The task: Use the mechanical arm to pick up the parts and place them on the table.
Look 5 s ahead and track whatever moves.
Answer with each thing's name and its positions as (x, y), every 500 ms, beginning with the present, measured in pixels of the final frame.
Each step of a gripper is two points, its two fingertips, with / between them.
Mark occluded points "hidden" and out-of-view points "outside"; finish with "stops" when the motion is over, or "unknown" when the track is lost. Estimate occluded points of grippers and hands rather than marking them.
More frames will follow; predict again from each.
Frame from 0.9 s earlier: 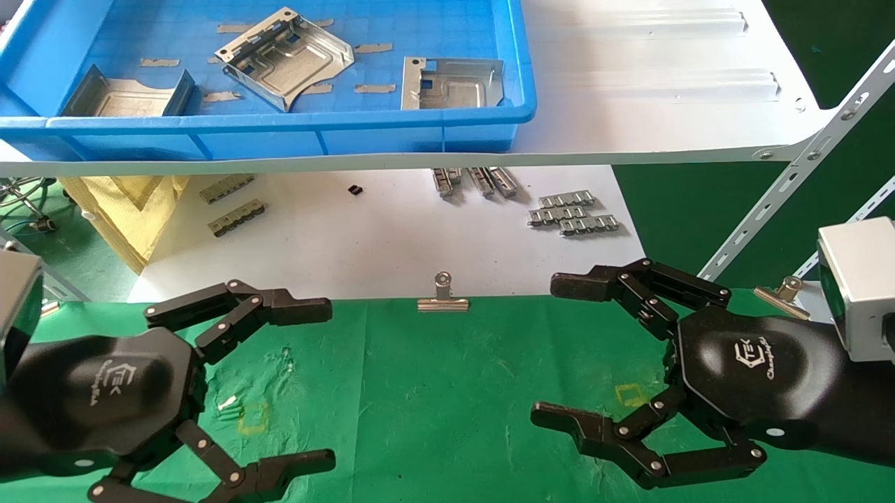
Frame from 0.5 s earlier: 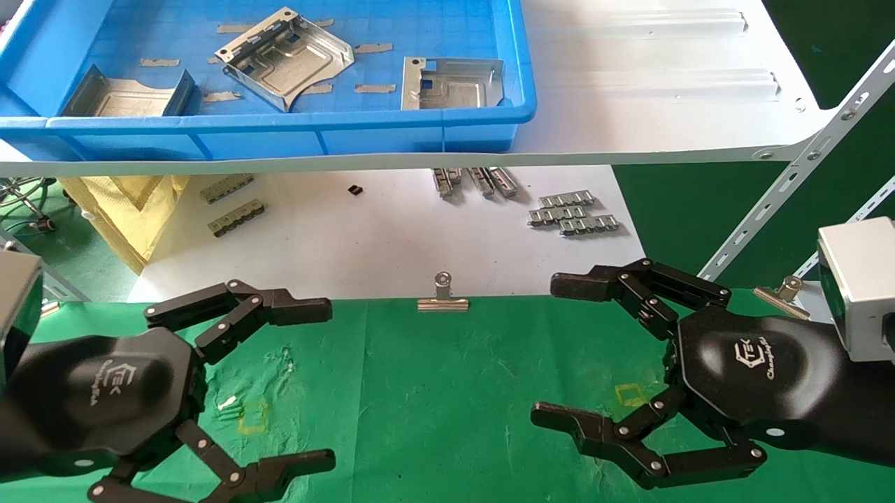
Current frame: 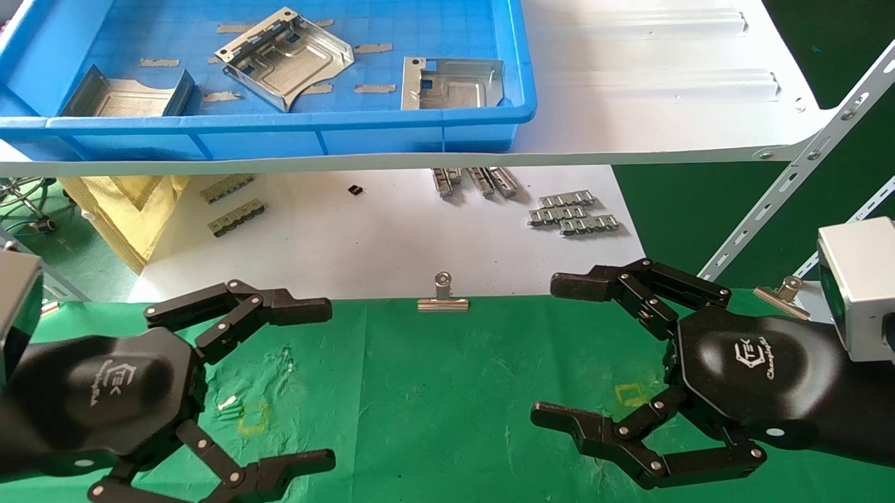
silver sheet-metal bracket: (285, 59) (285, 59) (285, 59) (285, 59) (285, 59) (285, 59) (285, 59) (285, 59) (305, 71) (330, 86) (355, 101)
robot's left gripper: (330, 441)/(327, 317) (330, 441)/(327, 317) (330, 441)/(327, 317) (334, 417)/(328, 296) (351, 127)/(317, 56) (311, 14)/outside (291, 46)/(245, 11) (274, 38)/(241, 14) (261, 2)/outside outside (327, 48)/(323, 35)
robot's right gripper: (542, 410)/(551, 281) (536, 401)/(545, 286) (525, 376)/(532, 302) (520, 348)/(522, 325) (520, 339)/(520, 333) (520, 339)/(520, 333) (520, 339)/(520, 333) (520, 339)/(520, 333) (520, 343)/(521, 329) (522, 365)/(528, 310) (533, 395)/(542, 290)

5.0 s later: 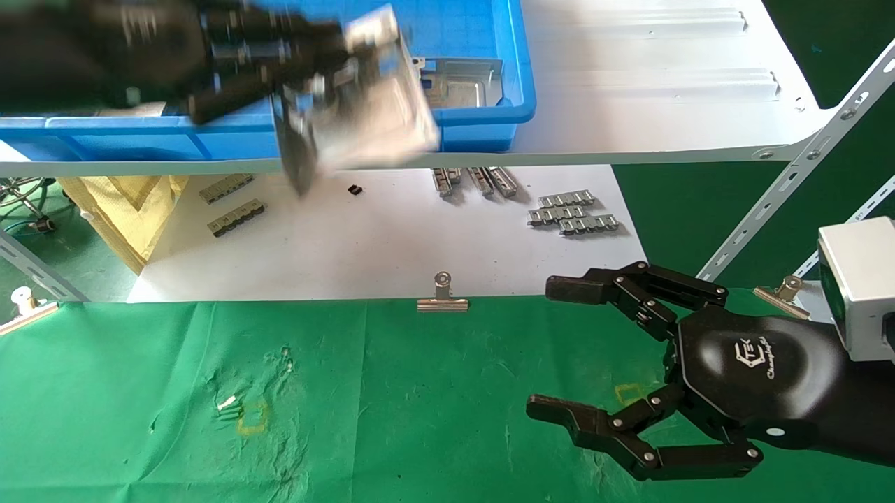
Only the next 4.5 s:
silver sheet-metal bracket: (355, 101) (285, 355) (265, 396) (253, 408) stops
robot's left gripper: (327, 48)/(323, 35) (294, 285)/(294, 274) (276, 352)/(277, 343) (263, 368)/(264, 358) (261, 374)/(263, 363) (272, 344)/(269, 316) (273, 342)/(264, 291) (291, 345)/(278, 278) (309, 348)/(295, 273) (321, 370)/(310, 280)

